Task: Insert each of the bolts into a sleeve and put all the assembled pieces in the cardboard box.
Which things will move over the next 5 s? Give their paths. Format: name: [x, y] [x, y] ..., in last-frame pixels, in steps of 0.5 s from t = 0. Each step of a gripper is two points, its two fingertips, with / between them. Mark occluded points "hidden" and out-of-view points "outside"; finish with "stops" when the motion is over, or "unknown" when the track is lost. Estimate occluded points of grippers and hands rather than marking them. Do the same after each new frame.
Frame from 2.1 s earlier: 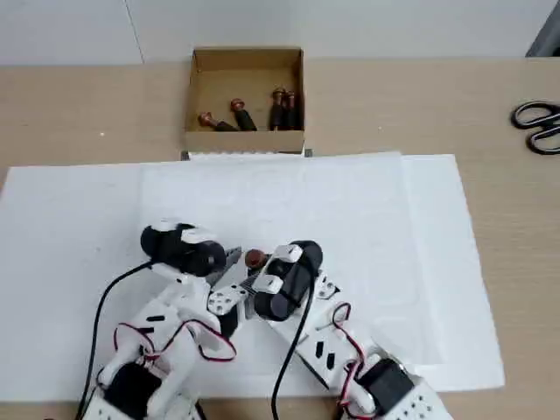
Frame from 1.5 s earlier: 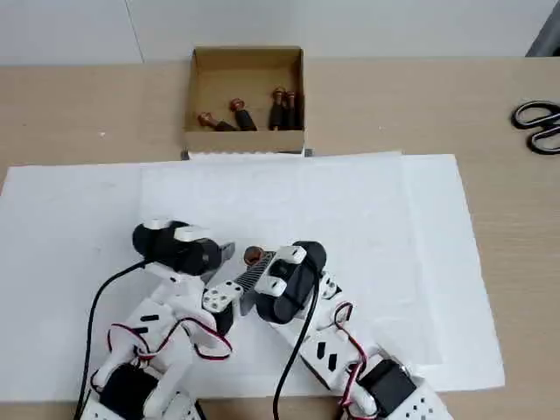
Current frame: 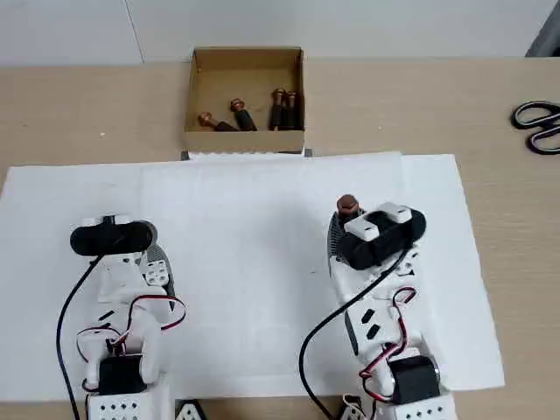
copper bolt in black sleeve: [348, 214] [354, 197] hidden [311, 100] [274, 106] [264, 108] [264, 112] hidden [264, 114] stops
left gripper: [143, 224]/[150, 225] [159, 226]/[167, 227] [159, 226]/[167, 227] [159, 226]/[167, 227] [156, 225]/[164, 226] stops
right gripper: [336, 213]/[360, 209] [343, 189]/[366, 183] [324, 131]/[344, 126] [303, 104]/[320, 101] [266, 107]/[283, 104] [257, 111]/[274, 106] [256, 112]/[274, 107] [255, 110]/[276, 105] [260, 97]/[282, 93] [289, 92]/[313, 89] [330, 96]/[355, 94]

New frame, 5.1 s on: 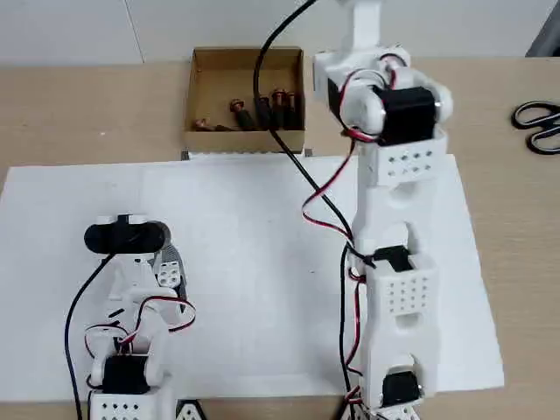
right gripper: [339, 96]/[363, 94] [373, 129]/[398, 129] [393, 166]/[416, 167] [391, 210]/[409, 209] [389, 224]/[403, 223] [386, 231]/[397, 229] [385, 234]/[394, 233] stops

